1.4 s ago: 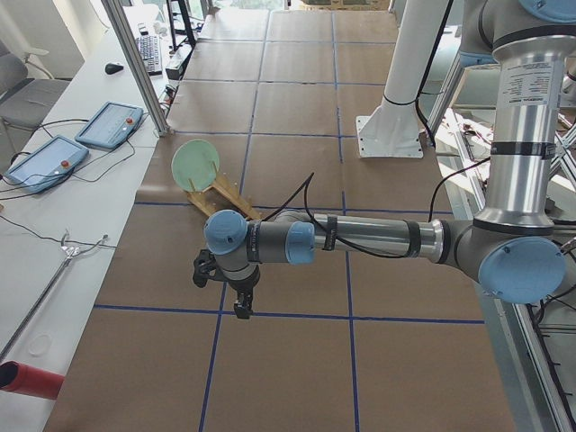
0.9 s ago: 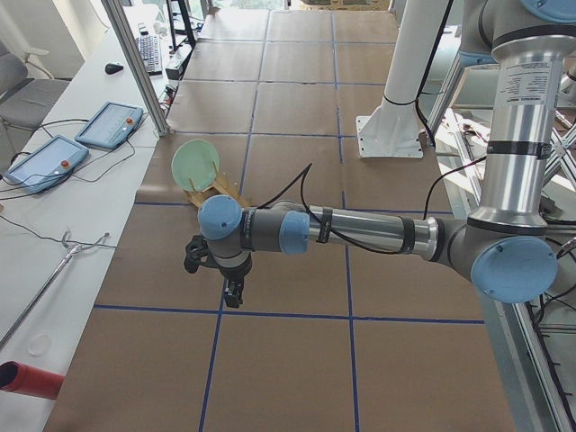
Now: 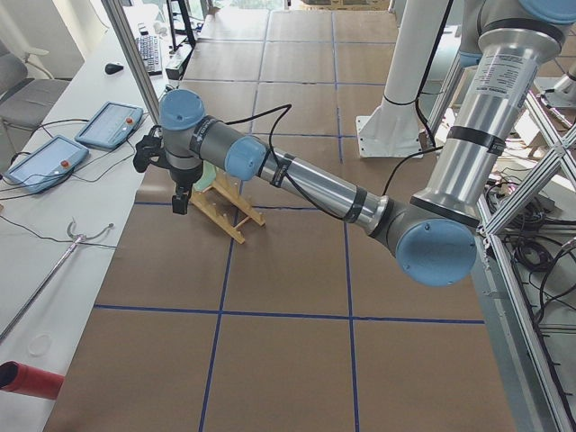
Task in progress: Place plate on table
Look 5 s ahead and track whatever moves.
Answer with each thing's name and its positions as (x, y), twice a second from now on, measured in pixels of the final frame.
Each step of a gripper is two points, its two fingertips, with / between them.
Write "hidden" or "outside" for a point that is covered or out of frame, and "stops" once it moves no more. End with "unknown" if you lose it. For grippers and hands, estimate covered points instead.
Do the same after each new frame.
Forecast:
robot's left gripper: (183, 204)/(192, 177) (186, 185)/(188, 156) (192, 170)/(184, 142) (204, 158)/(194, 133) (204, 155)/(194, 133) (199, 150)/(194, 138) (198, 149)/(194, 140) (197, 149)/(193, 140) (195, 148)/(193, 142) (191, 143)/(191, 142) (188, 138)/(188, 137)

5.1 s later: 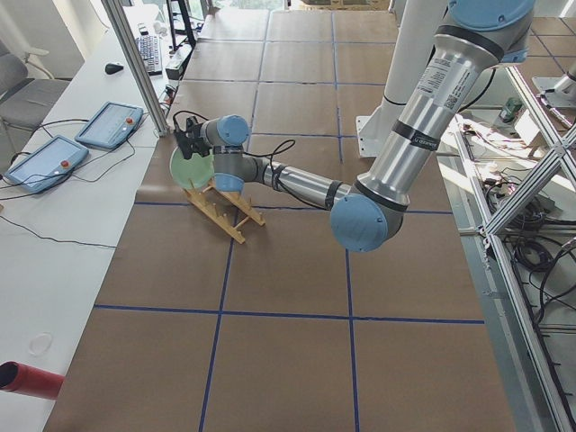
light green plate: (193, 164) (199, 146) (204, 128) (213, 112) (239, 112) (271, 130) (286, 145) (296, 158) (299, 161) (301, 164) (301, 166)
robot's left gripper: (187, 135)/(187, 134) (180, 125)/(179, 124) (188, 105)/(188, 104) (212, 82)/(212, 81) (244, 88)/(244, 88) (273, 110)/(273, 109) (296, 134)/(296, 134) (305, 147)/(305, 146) (305, 148)/(307, 145) (303, 138)/(308, 129) (279, 120)/(285, 108)

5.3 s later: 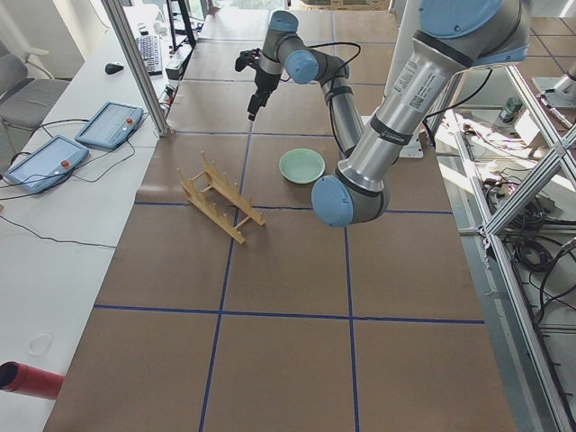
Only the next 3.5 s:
robot's left gripper: (252, 121)/(263, 108) (211, 171)/(227, 154) (209, 262)/(225, 235) (228, 327)/(239, 295) stops

